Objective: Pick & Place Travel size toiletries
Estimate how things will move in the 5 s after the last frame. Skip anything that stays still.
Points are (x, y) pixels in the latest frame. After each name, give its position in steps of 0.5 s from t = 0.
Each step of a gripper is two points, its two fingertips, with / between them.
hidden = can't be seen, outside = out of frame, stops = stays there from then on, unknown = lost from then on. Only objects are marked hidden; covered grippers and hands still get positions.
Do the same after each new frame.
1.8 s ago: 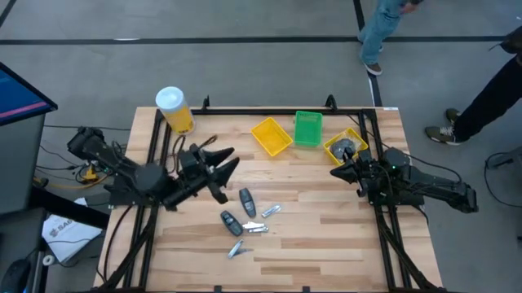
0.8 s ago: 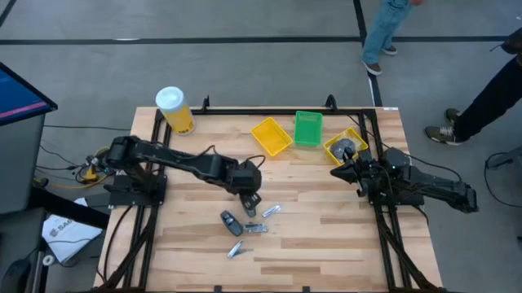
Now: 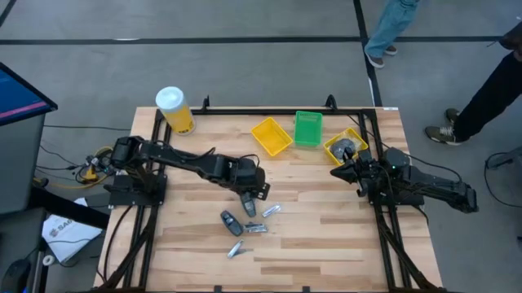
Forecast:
black car key fob: (247, 203) (247, 203) (247, 203) (247, 203) (248, 203) (249, 203) (251, 191) (256, 167) (263, 137) (267, 129) (270, 134)
robot's left gripper: (250, 189)/(258, 192) (244, 194)/(257, 199) (236, 196)/(251, 198) (238, 194)/(253, 194) (242, 202)/(256, 201) (244, 201)/(254, 201) (246, 192)/(257, 191) (252, 160)/(262, 159) (263, 126)/(273, 126) (266, 125)/(275, 126) (265, 130)/(275, 132)

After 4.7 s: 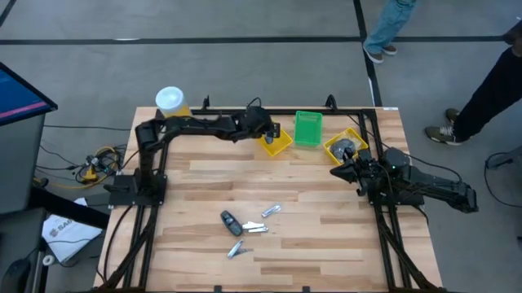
robot's left gripper: (265, 127)/(274, 128) (265, 129)/(276, 131) (273, 130)/(284, 136) (272, 187)/(277, 202) (255, 214)/(254, 233) (246, 216)/(244, 235) (240, 210)/(239, 229) (232, 212)/(229, 229) (232, 216)/(229, 232) (232, 217)/(228, 233) (230, 216)/(228, 228)

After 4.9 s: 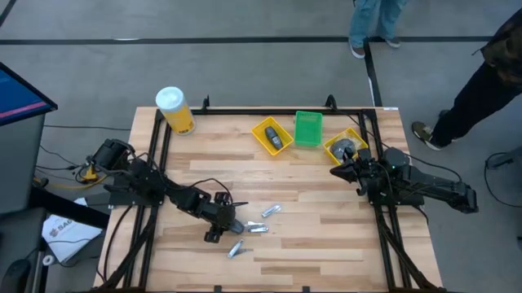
black car key fob: (232, 223) (236, 220) (238, 214) (245, 184) (258, 143) (275, 132) (270, 129) (269, 129) (273, 133) stops
robot's left gripper: (230, 216)/(227, 230) (231, 215)/(231, 225) (233, 212)/(234, 221) (240, 183)/(244, 191) (254, 145)/(260, 152) (270, 135)/(277, 140) (268, 138)/(275, 137) (266, 136)/(274, 132) (268, 139)/(277, 135) (265, 133)/(272, 137) (231, 156)/(234, 161)
robot's right gripper: (329, 171)/(329, 171) (329, 171)/(329, 171) (330, 171)/(330, 171) (330, 171)/(330, 171) (330, 171)/(330, 171) (330, 171)/(330, 171) (330, 171)/(330, 171) (330, 171)/(330, 171) (330, 171)/(330, 171) (337, 164)/(337, 164) (328, 169)/(325, 163)

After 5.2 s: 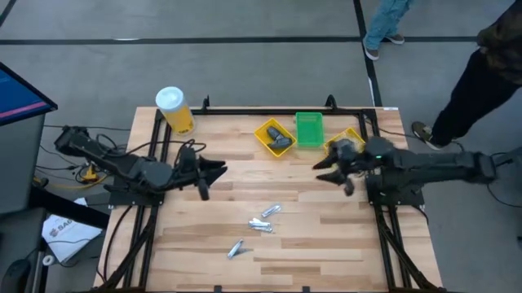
silver nail clipper: (271, 211) (271, 211) (271, 211) (271, 211) (271, 211) (269, 204) (267, 197) (266, 184) (274, 147) (298, 126) (305, 128)
robot's left gripper: (226, 162)/(228, 167) (216, 171)/(217, 175) (215, 177)/(216, 182) stops
robot's right gripper: (315, 178)/(312, 170) (282, 214)/(277, 204) (270, 220)/(265, 211) (271, 220)/(266, 210) (271, 213)/(269, 207) (271, 212)/(270, 210) (267, 206)/(266, 203) (263, 190)/(263, 188) (267, 147)/(268, 145) (295, 126)/(298, 125) (304, 123)/(307, 122)

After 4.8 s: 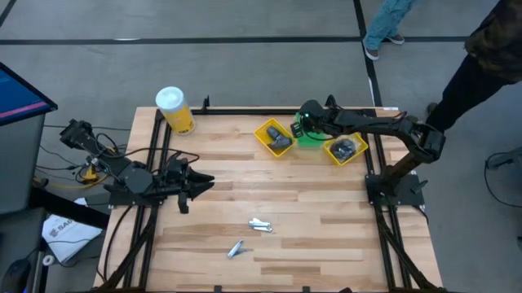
robot's right gripper: (303, 122)/(305, 121) (305, 123)/(311, 121) (282, 138)/(289, 132) (264, 202)/(267, 190) (250, 225)/(250, 212) (249, 228)/(249, 215) (251, 223)/(252, 215) (251, 220)/(251, 216) (248, 209)/(248, 207) (245, 186)/(246, 183) (263, 138)/(264, 136)

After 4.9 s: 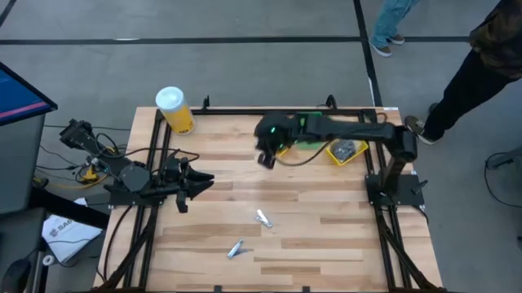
robot's right gripper: (256, 147)/(257, 145) (283, 118)/(284, 117) (304, 120)/(306, 119) (307, 121)/(310, 120) (303, 123)/(310, 120) (286, 137)/(291, 131) (272, 185)/(275, 176) (264, 221)/(265, 208) (261, 231)/(262, 218) (261, 227)/(265, 213) (263, 228)/(267, 217)

